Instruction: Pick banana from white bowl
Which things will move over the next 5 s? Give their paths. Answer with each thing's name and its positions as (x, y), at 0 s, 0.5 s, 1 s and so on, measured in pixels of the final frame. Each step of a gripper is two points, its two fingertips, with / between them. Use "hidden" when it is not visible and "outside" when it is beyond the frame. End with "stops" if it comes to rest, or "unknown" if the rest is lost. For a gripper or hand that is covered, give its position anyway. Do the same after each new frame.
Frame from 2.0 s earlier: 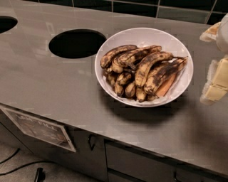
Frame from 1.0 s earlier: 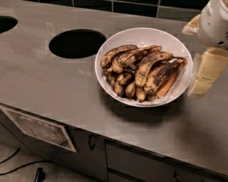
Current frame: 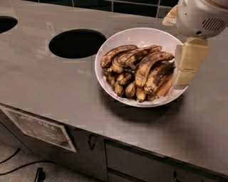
robot gripper: (164, 23)/(178, 88) (154, 17)/(172, 81) (143, 10)/(165, 74) (133, 5)/(158, 68) (125, 3)/(151, 65) (123, 6)/(148, 64) (120, 9)/(146, 63) (115, 14)/(140, 62) (115, 25)/(134, 60) (121, 33)/(136, 60) (123, 36)/(138, 60)

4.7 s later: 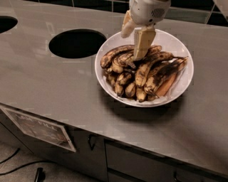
robot gripper: (123, 36)/(136, 60) (123, 35)/(139, 60) (122, 35)/(139, 60) (119, 36)/(136, 59) (117, 37)/(134, 58) (115, 32)/(135, 59) (115, 26)/(140, 60) (117, 12)/(148, 58) (115, 4)/(149, 55) (113, 7)/(146, 54) (114, 12)/(146, 57)

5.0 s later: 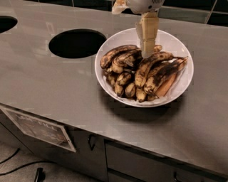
brown-spotted banana: (138, 54) (138, 54) (138, 54) (138, 54) (138, 54) (138, 54) (138, 54) (137, 53) (137, 53) (136, 51) (136, 46)
robot gripper: (114, 12)/(146, 57) (116, 20)/(144, 59) (118, 28)/(142, 61) (120, 35)/(140, 62) (120, 38)/(139, 62) (120, 41)/(137, 63) (122, 46)/(134, 60) (124, 49)/(131, 58) (125, 49)/(131, 58) (124, 47)/(130, 56) (125, 40)/(131, 50)

